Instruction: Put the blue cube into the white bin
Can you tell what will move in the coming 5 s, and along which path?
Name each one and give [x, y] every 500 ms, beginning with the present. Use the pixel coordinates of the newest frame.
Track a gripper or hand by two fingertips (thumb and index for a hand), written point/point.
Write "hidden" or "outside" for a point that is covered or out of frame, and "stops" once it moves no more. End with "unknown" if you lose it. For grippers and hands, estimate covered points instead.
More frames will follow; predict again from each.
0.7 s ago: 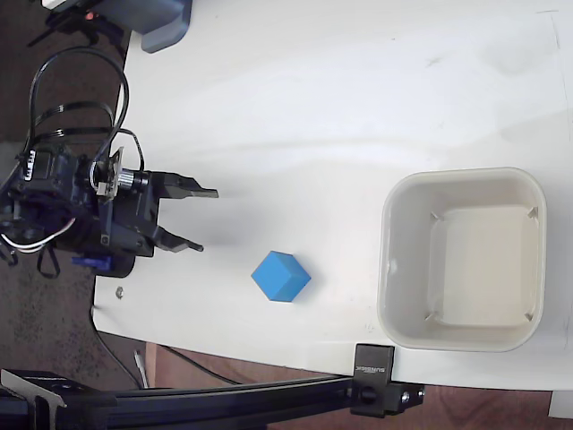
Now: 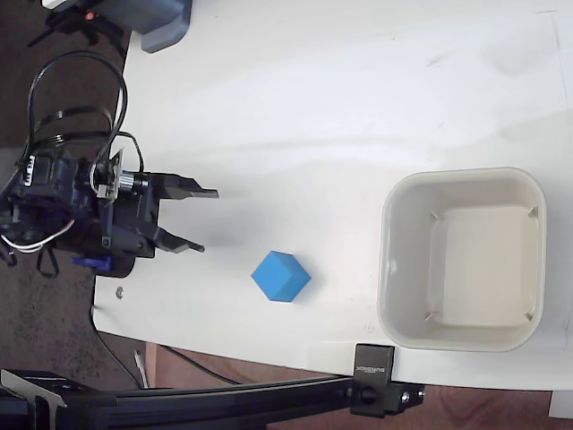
blue cube: [281, 277] [281, 277] [281, 277] [281, 277] [281, 277] [282, 277] [276, 268] [271, 260] [269, 216] [332, 231] [407, 244]
black robot gripper: [218, 193]/[204, 249] [228, 220]/[222, 276] [240, 240]/[245, 294] [256, 247]/[267, 298] [268, 248]/[278, 299] [272, 244]/[286, 294] [275, 244]/[287, 286] [278, 245]/[288, 278] [285, 202]/[284, 244] [348, 207]/[345, 262] [425, 217]/[422, 277]
human hand: outside outside [49, 17]/[36, 3] [49, 30]/[29, 2] [67, 30]/[46, 3] [80, 26]/[63, 4] [74, 16]/[59, 3] [69, 6]/[56, 2] outside outside outside

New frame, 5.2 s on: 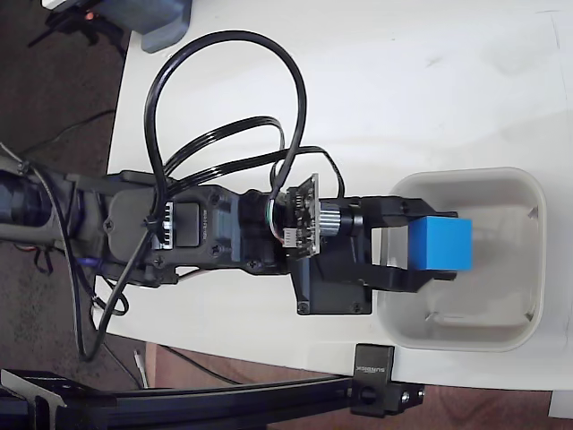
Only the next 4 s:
blue cube: [440, 244] [504, 251] stops
black robot gripper: [457, 215]/[456, 276] [442, 212]/[429, 289] [221, 167]/[202, 224] [218, 188]/[200, 242] [218, 193]/[202, 247] stops

